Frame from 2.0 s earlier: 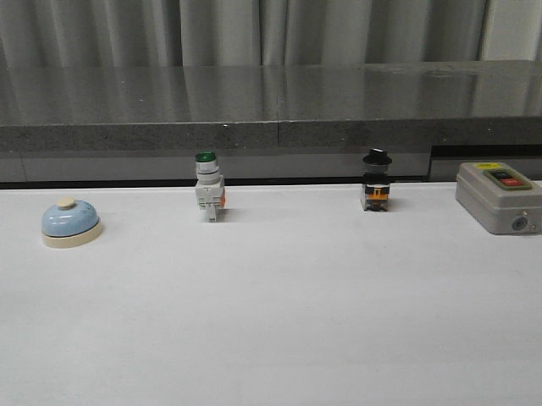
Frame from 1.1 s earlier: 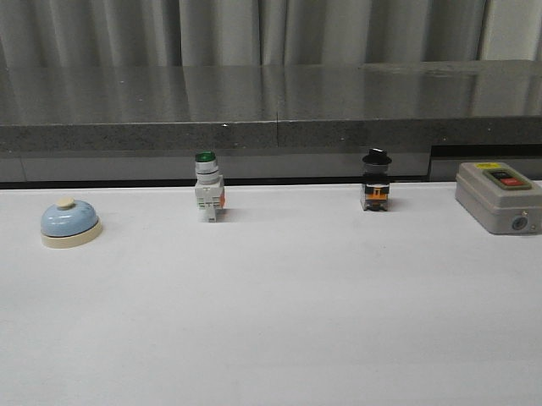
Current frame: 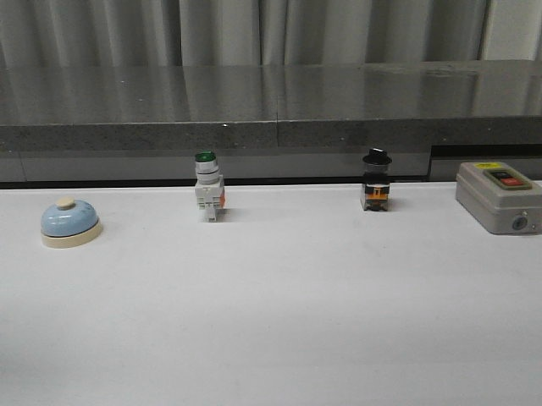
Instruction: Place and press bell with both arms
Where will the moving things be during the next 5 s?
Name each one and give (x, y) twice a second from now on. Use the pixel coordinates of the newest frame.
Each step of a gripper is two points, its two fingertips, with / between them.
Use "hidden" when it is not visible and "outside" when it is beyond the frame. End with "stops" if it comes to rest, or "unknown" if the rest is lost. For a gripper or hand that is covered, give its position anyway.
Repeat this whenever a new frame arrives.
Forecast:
blue bell with cream base: (71, 223) (71, 223) (71, 223) (70, 219) (67, 209) (123, 159) (228, 187) (253, 244) (258, 260) stops
robot's left gripper: outside outside/(27, 120) (41, 197)/(94, 196) (48, 236)/(100, 235) (56, 222)/(97, 221) (117, 170)/(155, 173) (222, 194)/(262, 204) (250, 252)/(290, 268) (262, 228)/(304, 243) (194, 128)/(195, 128) (32, 63)/(32, 63)

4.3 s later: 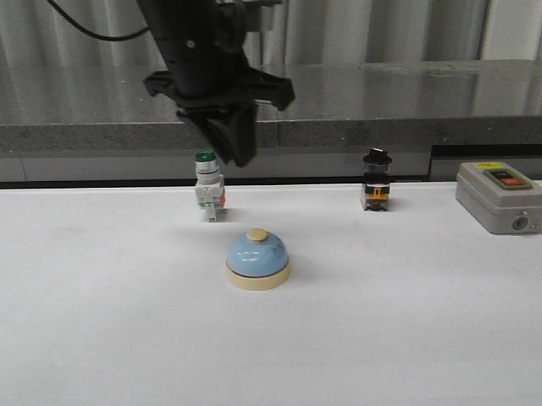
robot's left gripper: (244, 165)/(257, 167) (94, 85)/(94, 85) outside outside outside stops

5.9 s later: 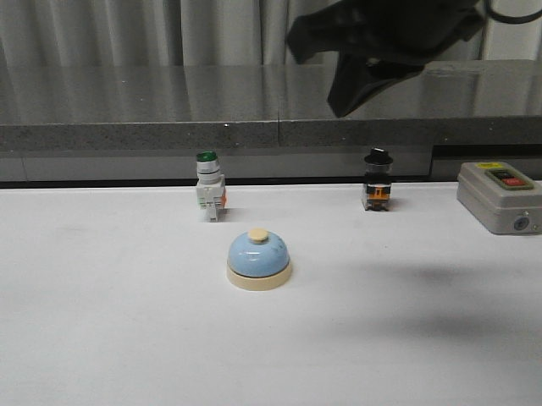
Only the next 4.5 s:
robot's right gripper: (332, 113)/(332, 113) (262, 179)/(262, 179) (253, 246)/(253, 246) (316, 155)/(316, 155) (532, 132)/(532, 132) outside outside stops

